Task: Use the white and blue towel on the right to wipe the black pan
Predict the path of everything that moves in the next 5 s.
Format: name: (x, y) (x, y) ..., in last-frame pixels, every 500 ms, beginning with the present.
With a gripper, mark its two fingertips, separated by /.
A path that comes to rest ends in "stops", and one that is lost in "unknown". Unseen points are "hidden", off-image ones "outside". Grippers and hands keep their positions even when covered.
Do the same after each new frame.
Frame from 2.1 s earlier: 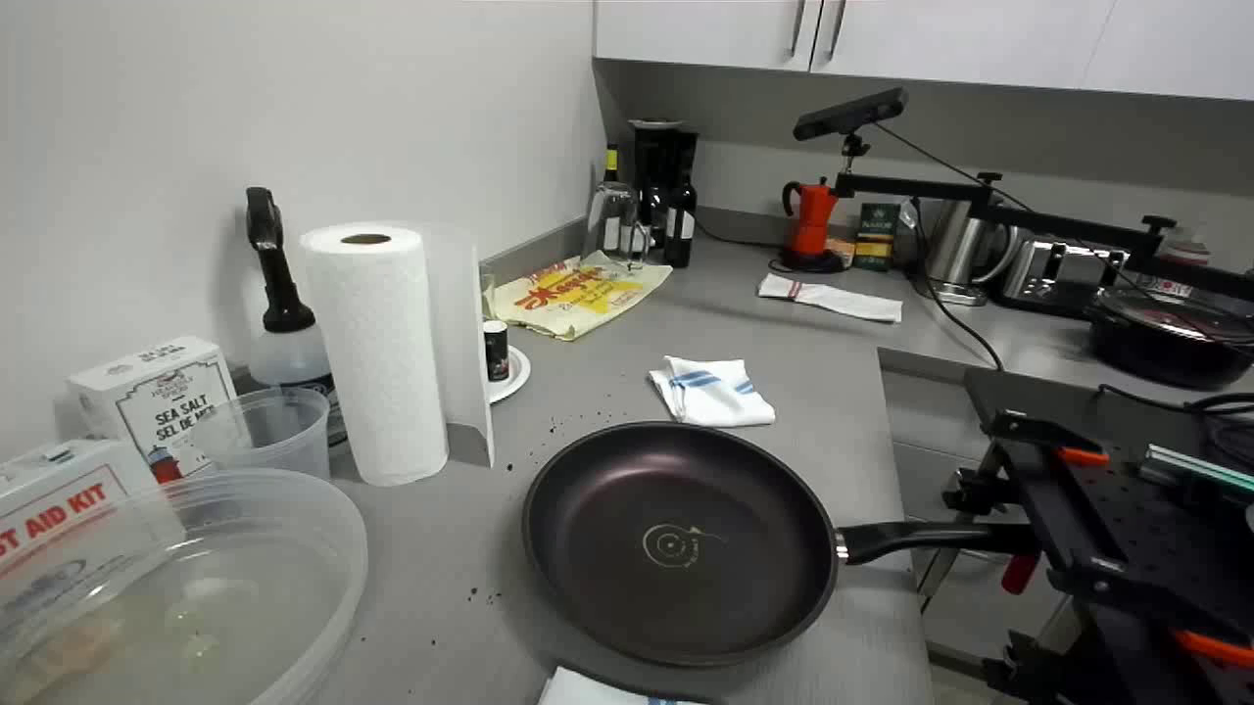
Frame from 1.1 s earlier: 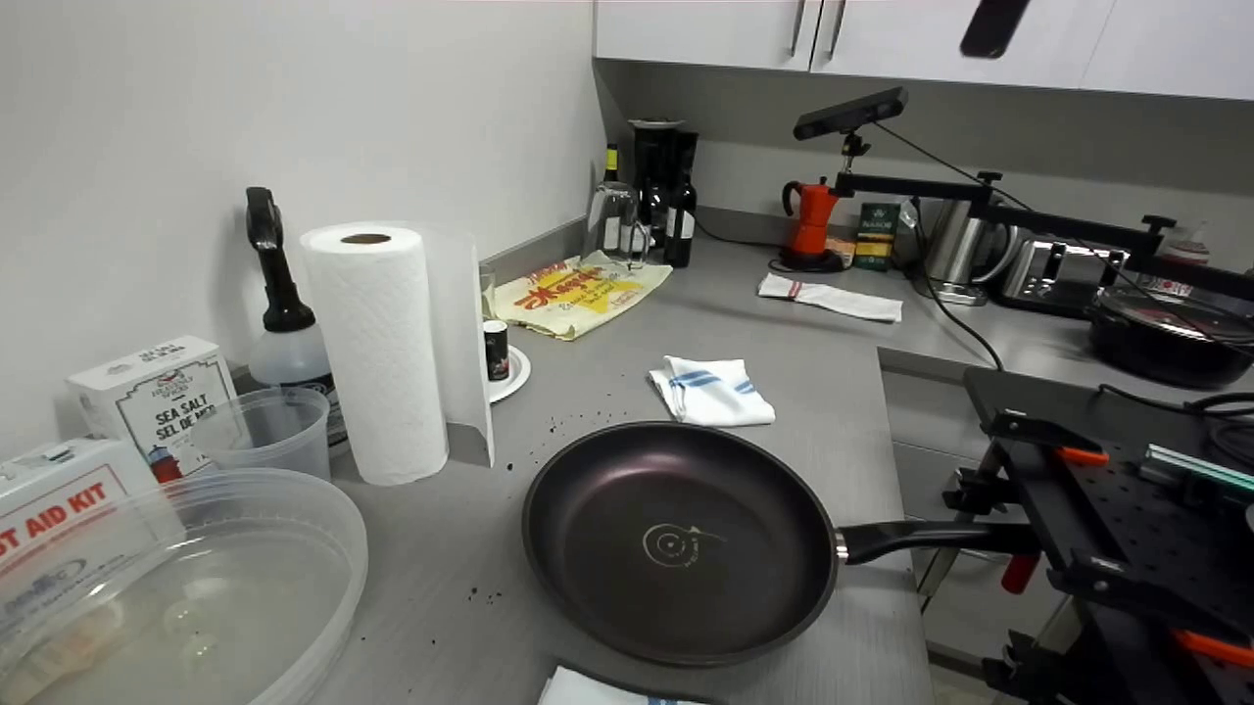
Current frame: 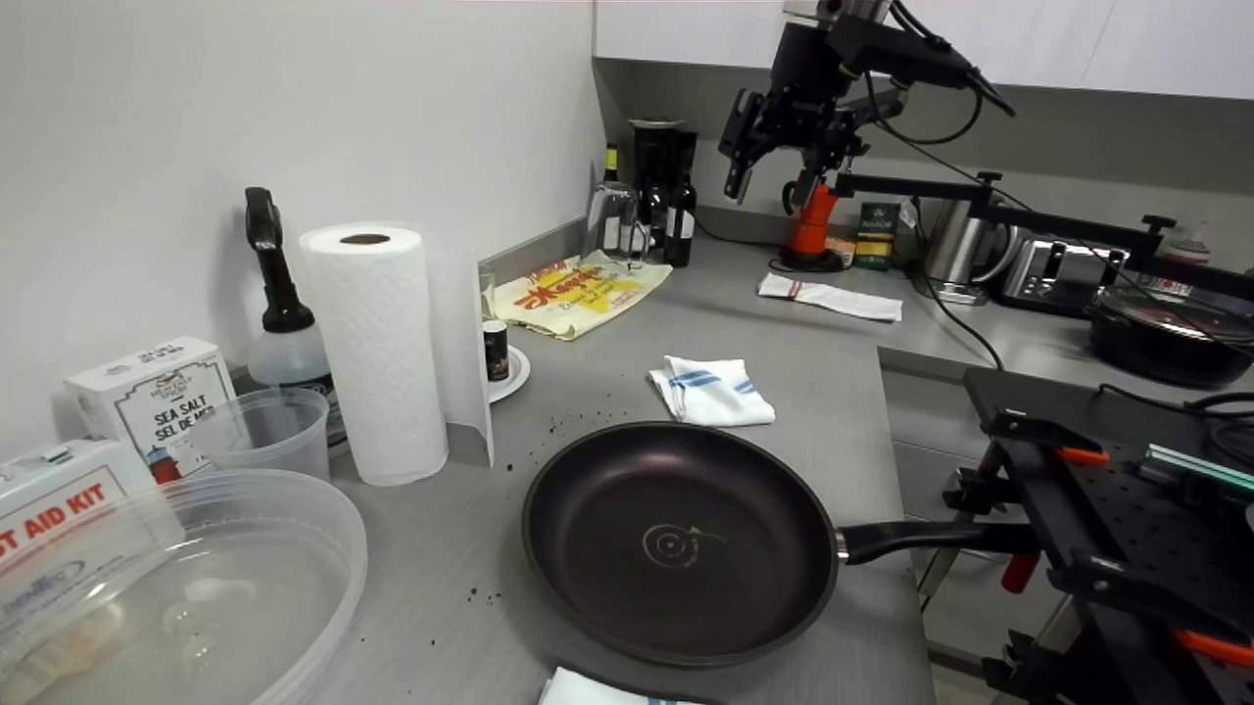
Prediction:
gripper: (792, 205)/(733, 204) (775, 247)/(718, 250) (754, 280)/(697, 282) (749, 281)/(691, 282) (760, 306)/(702, 313) (750, 336)/(698, 348) (742, 360)/(699, 376) (732, 379)/(691, 396) (716, 390)/(692, 400) (707, 389)/(700, 392) (705, 388)/(698, 390)

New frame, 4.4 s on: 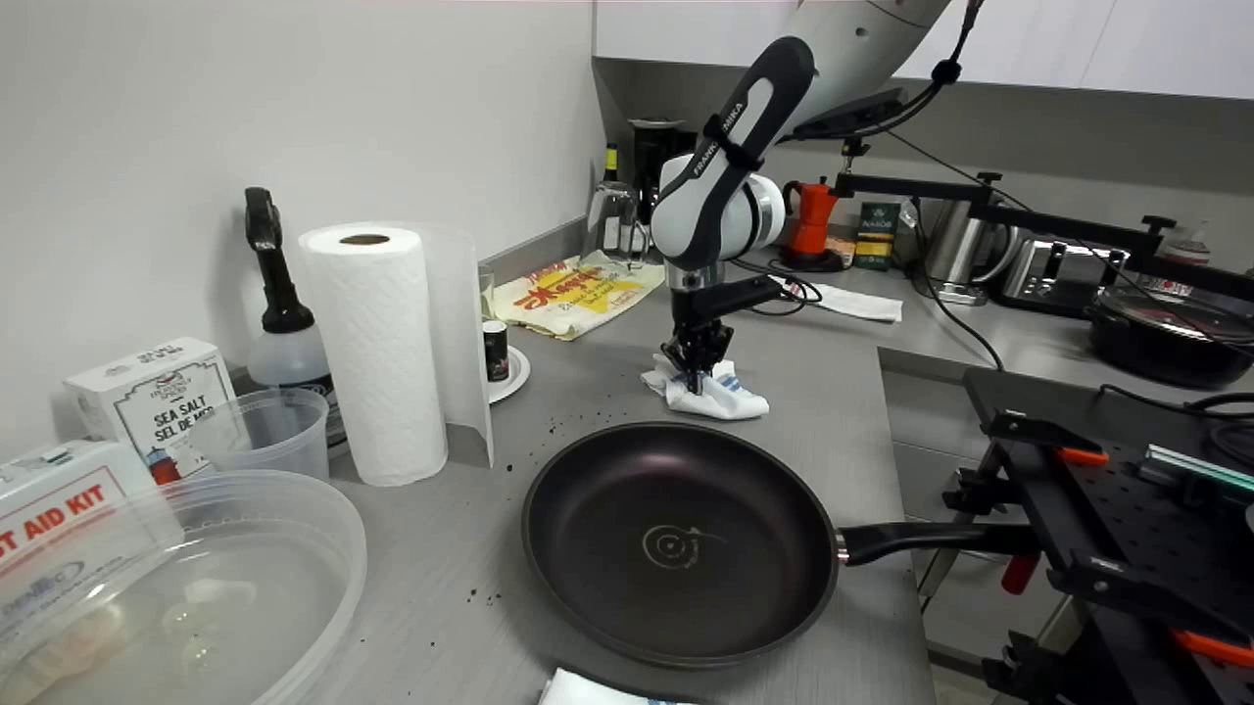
white towel with blue stripes: (705, 390) (692, 385) (679, 381) (659, 378) (654, 400) (668, 432) (687, 466) (694, 475) (698, 480) (697, 492) (668, 535)
gripper: (707, 389)/(700, 392) (706, 388)/(699, 391) (690, 377)/(684, 380) (660, 366)/(653, 370) (650, 383)/(641, 387) (672, 412)/(661, 416) (687, 438)/(676, 441) (693, 443)/(682, 445) (702, 440)/(691, 441) (692, 475)/(681, 476) (665, 515)/(653, 515)

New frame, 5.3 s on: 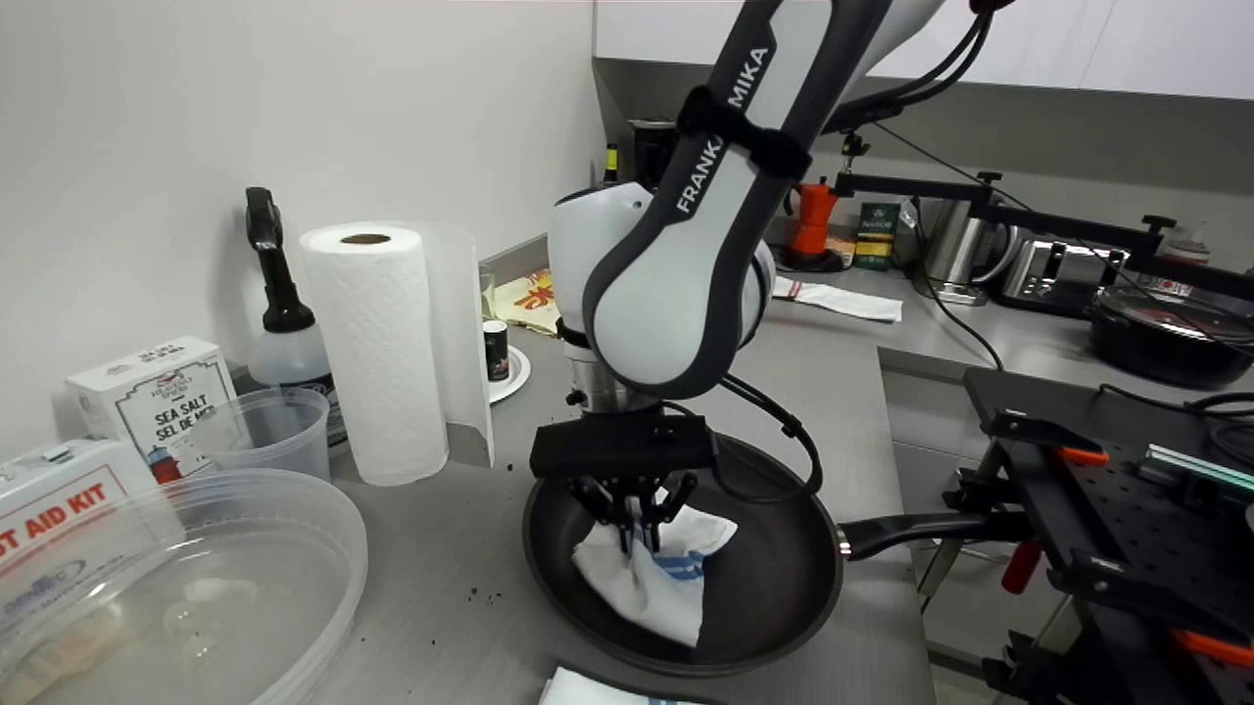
white towel with blue stripes: (651, 572) (647, 597) (659, 628) (646, 623) (605, 489) (654, 427) (717, 378) (746, 381) (742, 398) (737, 411) (735, 411)
gripper: (649, 551)/(636, 552) (645, 593)/(631, 593) (653, 649)/(638, 650) (644, 633)/(629, 633) (610, 482)/(596, 481) (649, 385)/(637, 383) (721, 366)/(711, 364) (750, 371)/(740, 372) (741, 390)/(733, 393) (738, 401)/(725, 411) (733, 362)/(698, 386)

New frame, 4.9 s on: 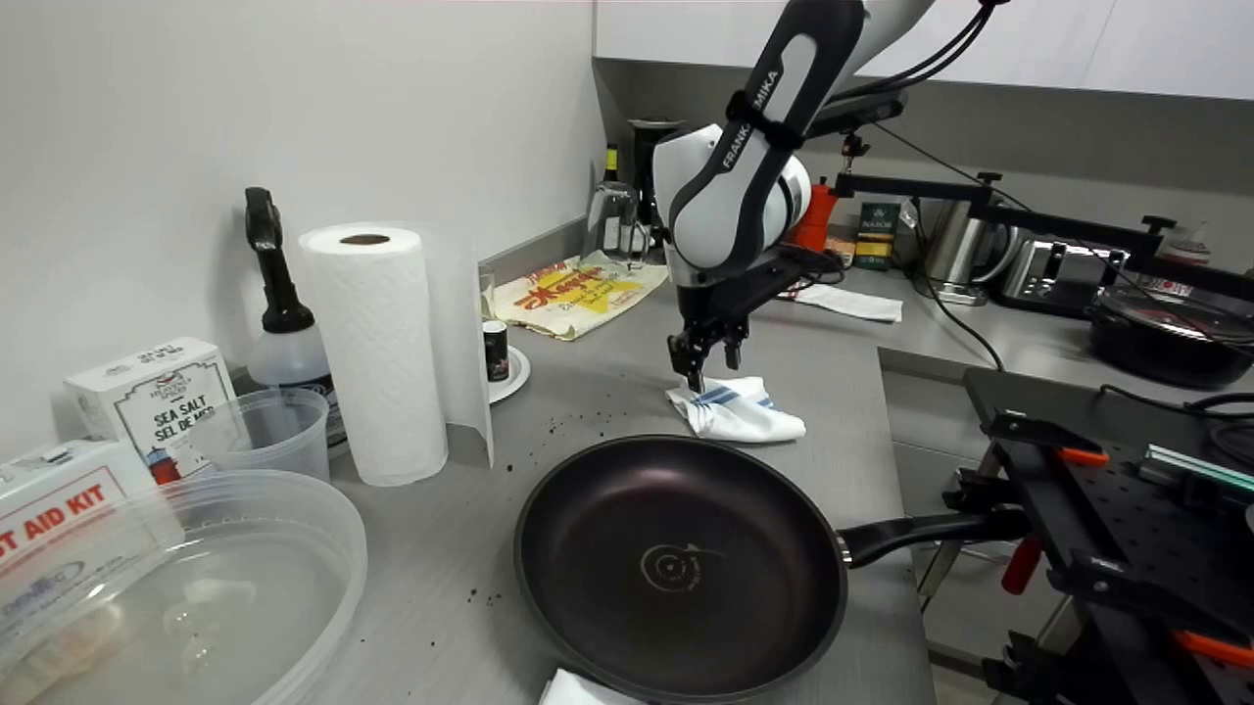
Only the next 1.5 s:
gripper: (732, 368)/(701, 391) (752, 345)/(708, 368) (795, 374)/(746, 398) (781, 432)/(716, 458)

